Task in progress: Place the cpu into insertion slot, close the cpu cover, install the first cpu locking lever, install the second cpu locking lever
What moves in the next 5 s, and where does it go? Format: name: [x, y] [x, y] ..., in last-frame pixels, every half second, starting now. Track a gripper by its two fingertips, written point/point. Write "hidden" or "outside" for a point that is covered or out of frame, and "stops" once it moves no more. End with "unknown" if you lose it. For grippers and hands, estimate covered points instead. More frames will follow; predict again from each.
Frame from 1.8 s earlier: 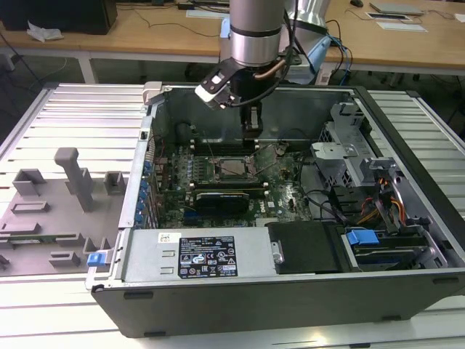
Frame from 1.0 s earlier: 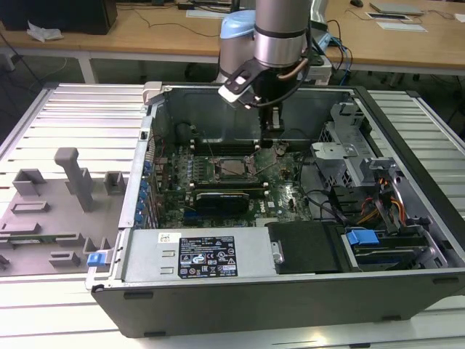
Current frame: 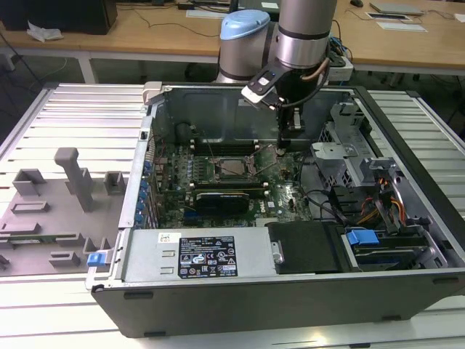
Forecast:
metal CPU cover: [264, 159] [264, 159] [264, 159] [264, 159] [261, 158] [256, 156] [249, 156] [238, 165] [234, 169] stops
gripper: [283, 147]/[282, 147] [285, 150]/[285, 150] [284, 154]/[284, 154] [284, 155]/[284, 155] [280, 155]/[280, 155] [270, 155]/[270, 155] [266, 155]/[266, 155] [251, 155]/[250, 155] [249, 156]/[249, 155] [248, 157]/[248, 156] [242, 158]/[242, 158]

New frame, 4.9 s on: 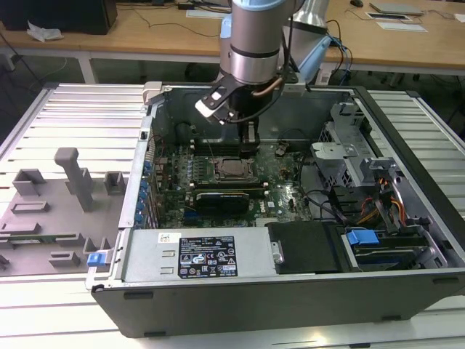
gripper: [244, 158]/[244, 157] [236, 161]/[236, 161] stops

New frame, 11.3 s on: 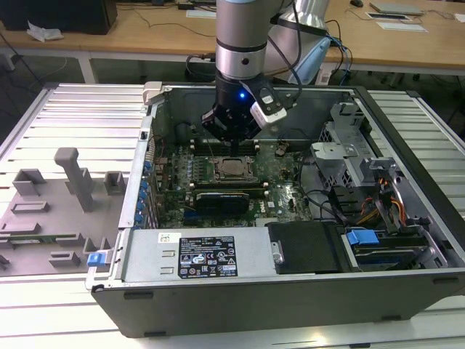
gripper: [234, 154]/[234, 154] [234, 150]/[234, 150] [235, 143]/[235, 143] [234, 143]/[233, 143] [225, 143]/[225, 143] [214, 143]/[213, 143] [205, 144]/[205, 144] [197, 139]/[197, 139] [196, 133]/[196, 133] [197, 135]/[197, 135] [199, 135]/[199, 135]

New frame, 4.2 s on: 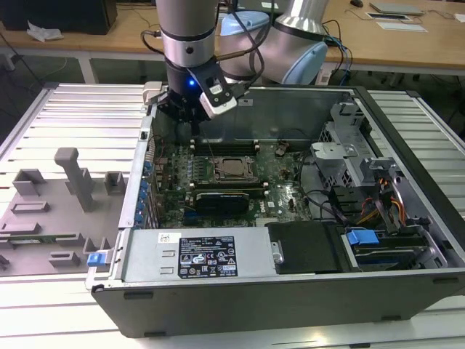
thin metal CPU locking lever: [210, 147] [210, 147] [211, 147] [214, 146] [217, 145] [228, 151] stops
gripper: [196, 133]/[196, 133] [198, 135]/[198, 135] [201, 135]/[201, 135] [208, 135]/[208, 135] [217, 136]/[216, 136] [226, 136]/[225, 136] [231, 136]/[230, 136] [231, 136]/[231, 136] [236, 136]/[235, 136] [236, 139]/[236, 139] [237, 141]/[236, 141]

